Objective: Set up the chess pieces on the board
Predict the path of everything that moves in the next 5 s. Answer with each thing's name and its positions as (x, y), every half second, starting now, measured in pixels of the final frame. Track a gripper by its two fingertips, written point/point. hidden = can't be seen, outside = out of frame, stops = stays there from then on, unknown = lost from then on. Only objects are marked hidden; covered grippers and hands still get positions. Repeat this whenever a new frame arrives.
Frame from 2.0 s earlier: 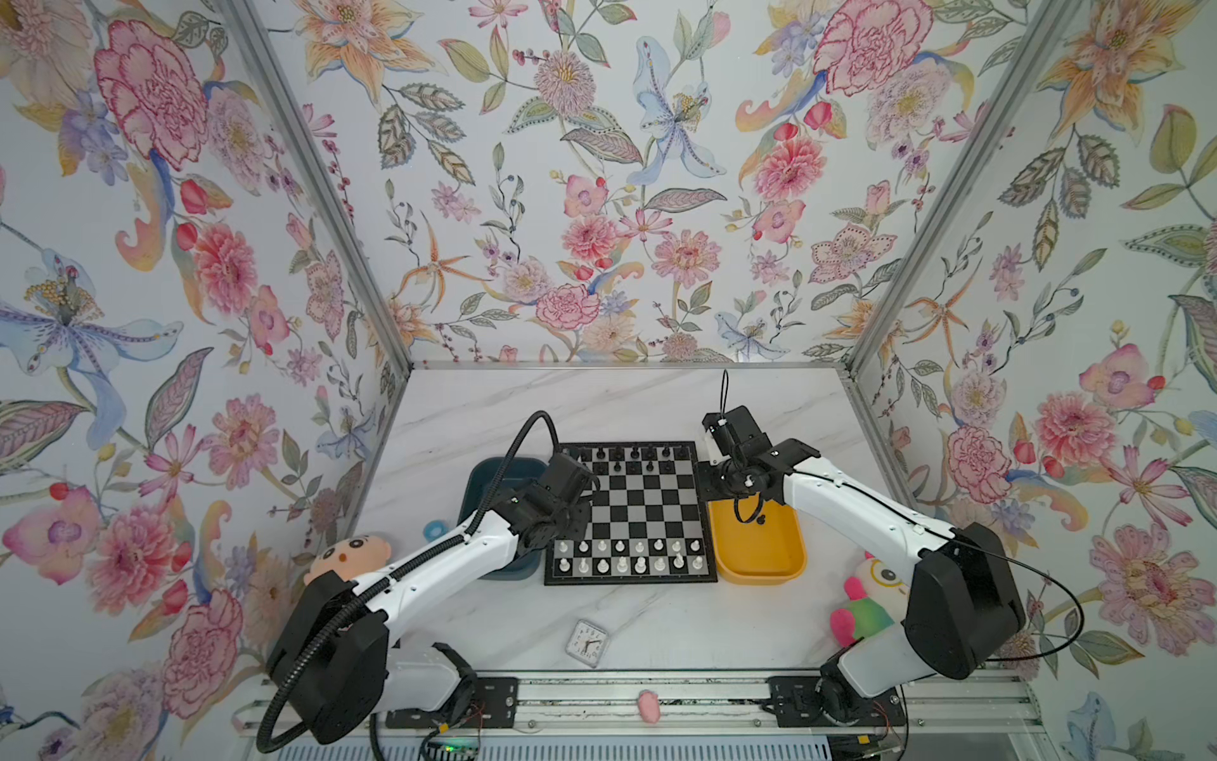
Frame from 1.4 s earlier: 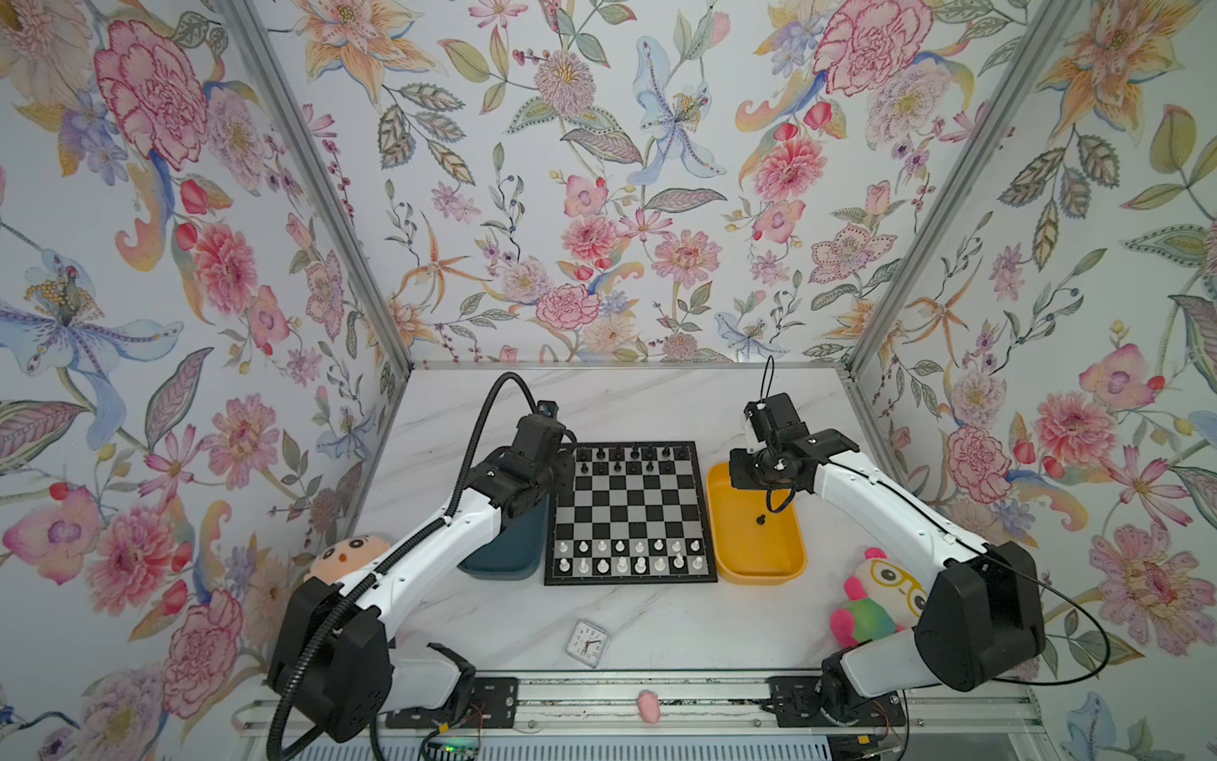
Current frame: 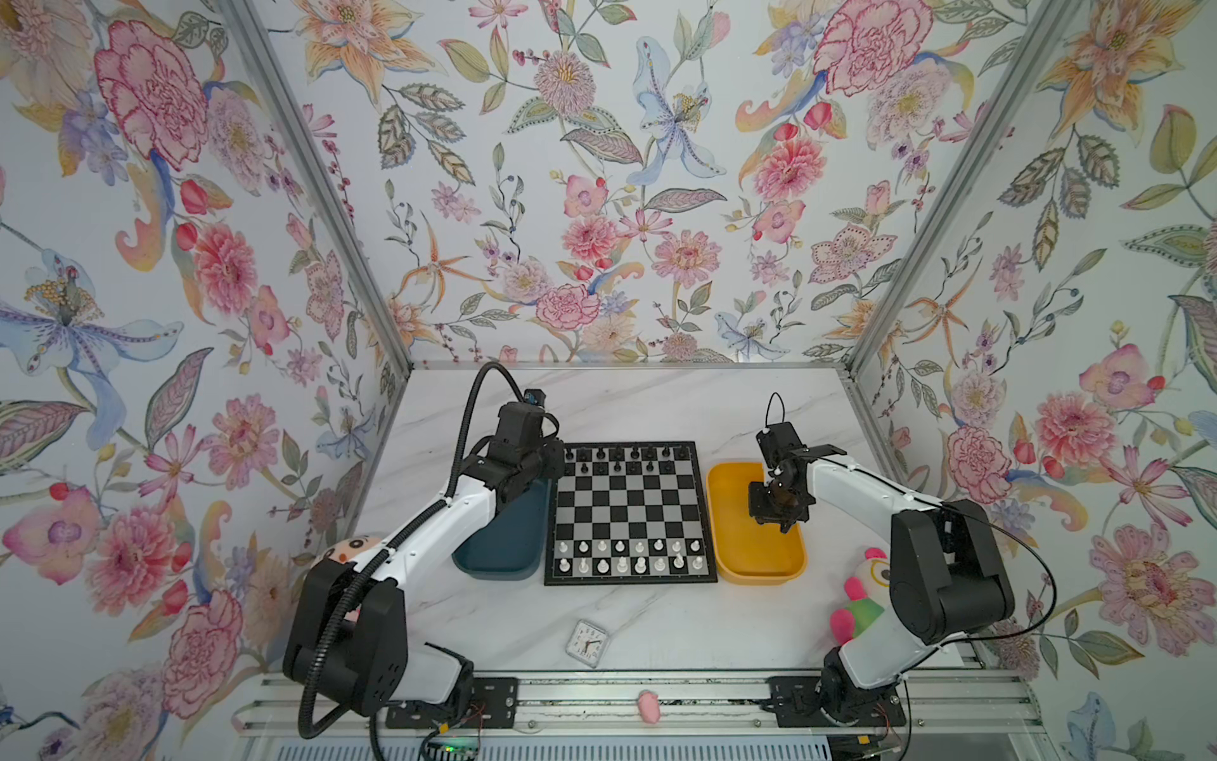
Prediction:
right gripper: (755, 519)/(768, 516) (753, 521)/(766, 517) (753, 521)/(766, 517) (755, 521)/(765, 517) (757, 521)/(764, 517) (757, 520)/(764, 516) (753, 510)/(761, 506) (731, 484)/(739, 480) (704, 462)/(711, 459) (694, 462)/(702, 459) (685, 462)/(692, 460)

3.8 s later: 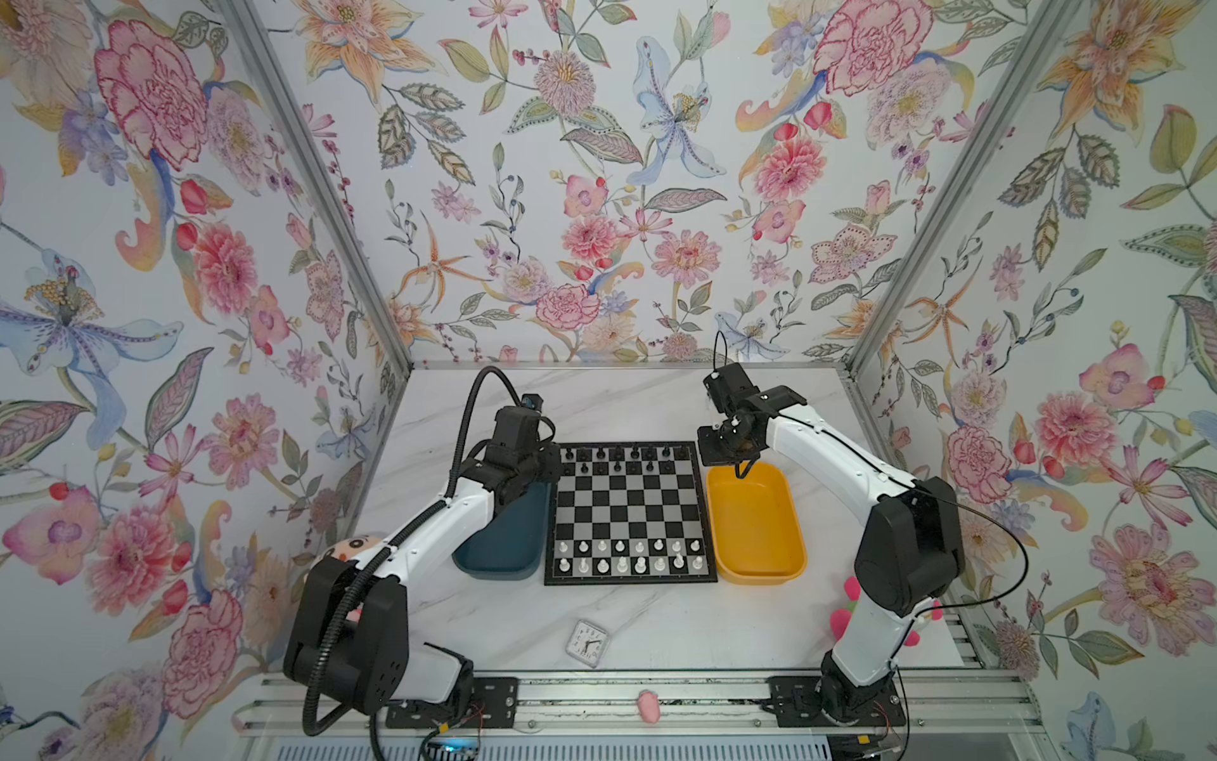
left gripper: (542, 476)/(555, 479) (540, 476)/(553, 479) (538, 476)/(551, 479) (536, 476)/(550, 479) (536, 476)/(550, 479) (536, 476)/(550, 479) (532, 473)/(547, 477) (495, 479)/(529, 479) (439, 492)/(500, 484) (423, 502)/(492, 496) (424, 487)/(488, 481)
right gripper: (707, 462)/(715, 459) (698, 462)/(705, 459) (688, 462)/(696, 460) (679, 462)/(687, 460) (679, 466)/(687, 464) (678, 466)/(688, 464) (685, 455)/(696, 452) (712, 455)/(734, 453) (749, 469)/(788, 469) (767, 474)/(817, 474) (770, 473)/(825, 473)

